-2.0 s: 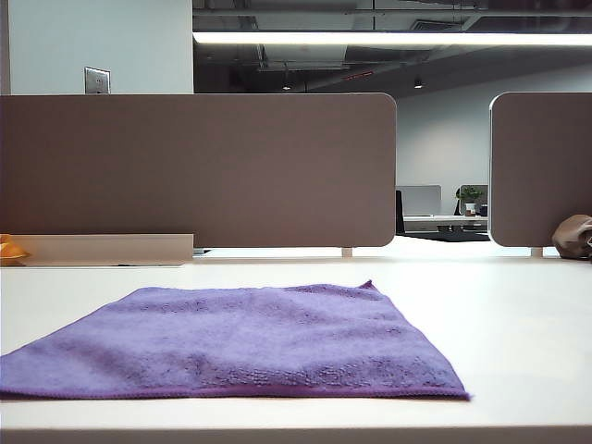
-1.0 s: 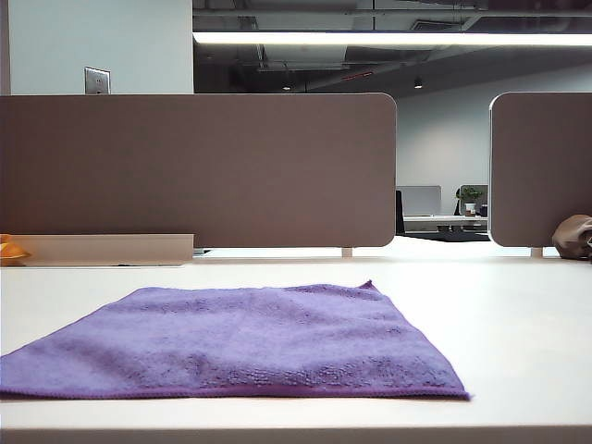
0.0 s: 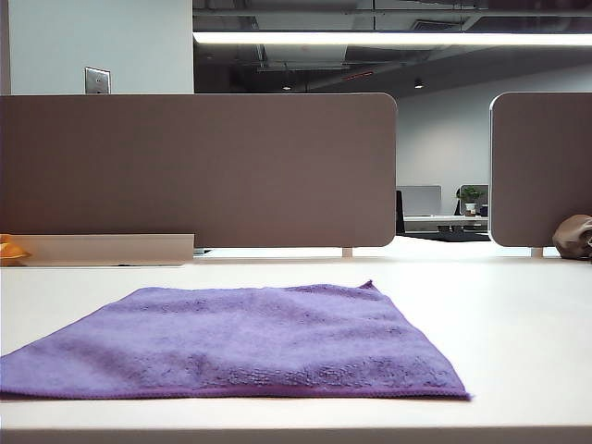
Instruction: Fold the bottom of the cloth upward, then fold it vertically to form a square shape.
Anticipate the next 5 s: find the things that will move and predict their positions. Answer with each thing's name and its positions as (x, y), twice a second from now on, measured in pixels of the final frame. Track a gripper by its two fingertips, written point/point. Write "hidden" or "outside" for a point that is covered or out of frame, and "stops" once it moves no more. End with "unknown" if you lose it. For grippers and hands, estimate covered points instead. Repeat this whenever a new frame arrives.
robot's left gripper: outside outside (14, 245)/(22, 240) outside/(4, 285) outside outside outside/(16, 379) outside/(17, 380) outside/(17, 380) outside/(17, 380) outside
robot's right gripper: outside outside (512, 197)/(523, 210) (449, 310)/(472, 330) (464, 341)/(499, 372) (437, 361)/(475, 386) (415, 359)/(456, 387) (416, 354)/(457, 376) (428, 368)/(473, 399) (409, 355)/(453, 388) (435, 378)/(443, 384)

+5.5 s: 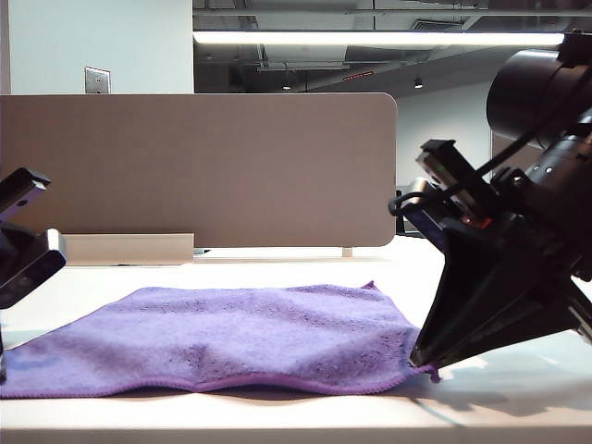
purple cloth: (232, 343) (210, 362) (201, 371) (207, 356) (230, 306) (235, 285) (224, 280) (226, 289) (229, 306) (231, 320) (231, 320)
robot's left gripper: (4, 401)/(8, 397) outside outside (17, 280)/(22, 274) (102, 201)/(105, 196) (161, 193)/(163, 190) (131, 182)/(132, 179) (139, 227)/(141, 224) (141, 229)/(149, 211) (148, 212)/(153, 199) (135, 187)/(137, 184)
robot's right gripper: (415, 363)/(420, 366) (445, 364)/(451, 369) (437, 407)/(444, 412) (349, 298)/(355, 304) (375, 250)/(379, 256) (376, 224)/(379, 229) (382, 230)/(384, 235) (367, 239)/(369, 243) (379, 225)/(397, 261) (377, 234)/(403, 279) (412, 258)/(454, 302)

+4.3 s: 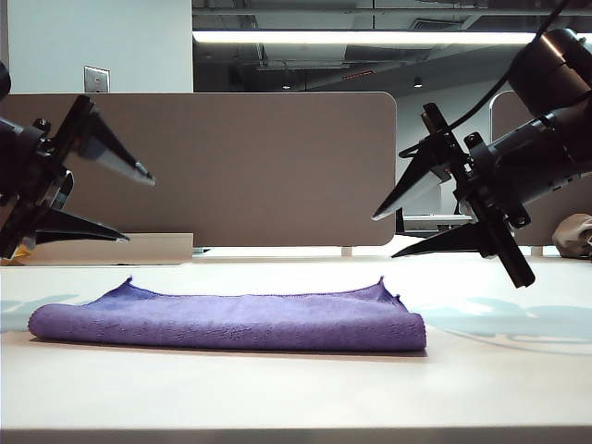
purple cloth: (231, 320) (231, 320) (231, 320) (231, 320) (231, 319) (220, 318) (206, 315) (191, 307) (161, 302) (141, 309) (134, 312)
robot's left gripper: (137, 241)/(160, 181) (152, 184)/(153, 181) (90, 242)/(92, 239) (80, 260)/(83, 258) (79, 261)/(82, 259) (78, 262)/(81, 260) (83, 258)/(85, 256) (55, 127)/(57, 124) (26, 76)/(28, 73) (18, 63)/(21, 60) (15, 59)/(17, 56)
robot's right gripper: (375, 218)/(394, 258) (392, 256)/(428, 302) (426, 274)/(474, 318) (398, 297)/(449, 343) (374, 302)/(420, 347) (372, 320)/(379, 328) (341, 276)/(345, 280) (243, 257)/(247, 260) (144, 244)/(149, 248) (97, 260)/(102, 263) (50, 216)/(111, 266)

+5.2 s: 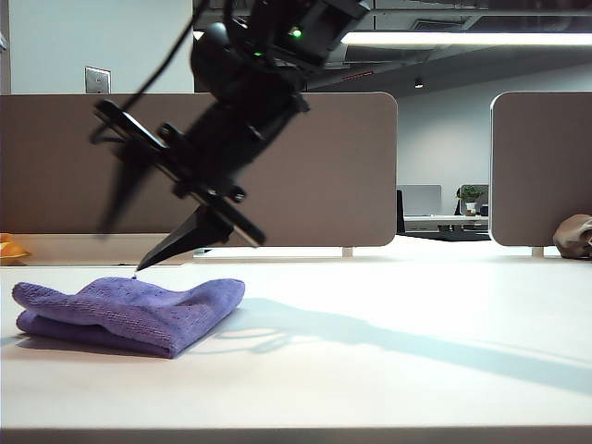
robot's left gripper: (6, 44)/(9, 42) (6, 26)/(8, 24) outside outside outside outside outside outside outside outside outside
robot's right gripper: (102, 239)/(140, 267) (199, 130)/(202, 132) (272, 10)/(275, 13) outside outside outside outside (538, 119)/(542, 120) (528, 176)/(531, 176) outside outside

